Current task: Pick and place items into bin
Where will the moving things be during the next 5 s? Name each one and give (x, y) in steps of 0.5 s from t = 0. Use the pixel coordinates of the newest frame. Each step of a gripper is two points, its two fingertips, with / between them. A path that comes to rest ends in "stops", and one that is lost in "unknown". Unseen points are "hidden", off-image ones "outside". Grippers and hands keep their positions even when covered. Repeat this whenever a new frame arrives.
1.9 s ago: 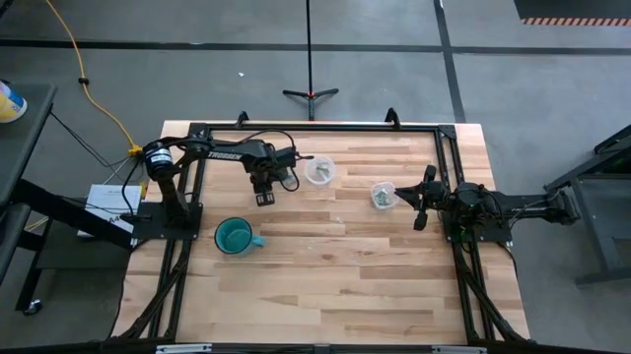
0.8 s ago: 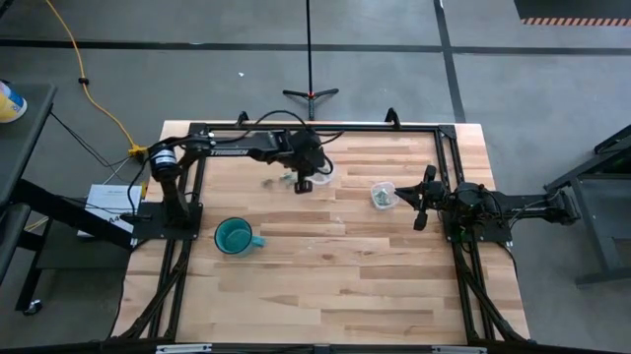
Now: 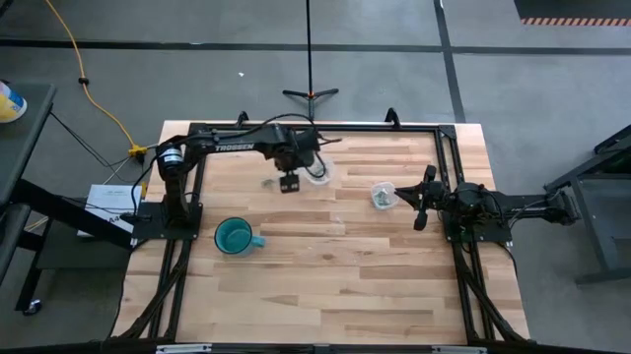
small metal bolt: (267, 183) hidden hidden hidden hidden (322, 171) stops
small metal bolt: hidden hidden hidden (286, 177) hidden hidden hidden hidden hidden hidden (319, 175)
robot's left gripper: (290, 161)/(292, 180) (267, 171)/(269, 190) (267, 181)/(268, 190) (301, 166)/(301, 169) (323, 161)/(323, 169) (288, 160)/(289, 175) (279, 167)/(280, 181) (282, 169)/(283, 181) (282, 162)/(282, 164) (311, 163)/(311, 166) (302, 155)/(303, 169)

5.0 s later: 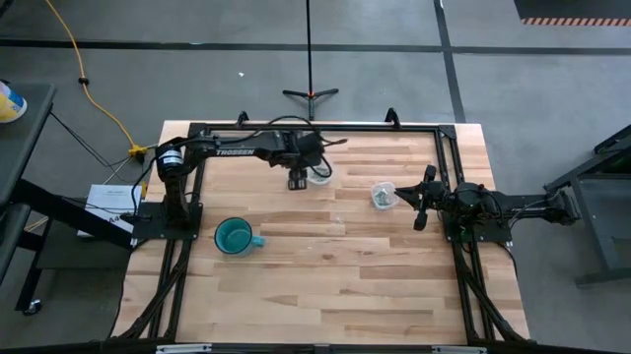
robot's left gripper: (302, 155)/(303, 169) (291, 169)/(295, 184) (290, 175)/(291, 182) (304, 162)/(304, 164) (318, 165)/(319, 175) (318, 161)/(319, 170) (274, 182)/(275, 187) (256, 197)/(256, 199) (248, 207)/(248, 210) stops
robot's right gripper: (395, 192)/(395, 190) (395, 192)/(395, 190) (395, 192)/(395, 190) (395, 192)/(395, 190) (395, 192)/(395, 190) (395, 193)/(395, 191) (394, 193)/(395, 192) (394, 194)/(394, 192) (397, 199)/(397, 198) (398, 210)/(398, 210) (398, 210)/(398, 210)

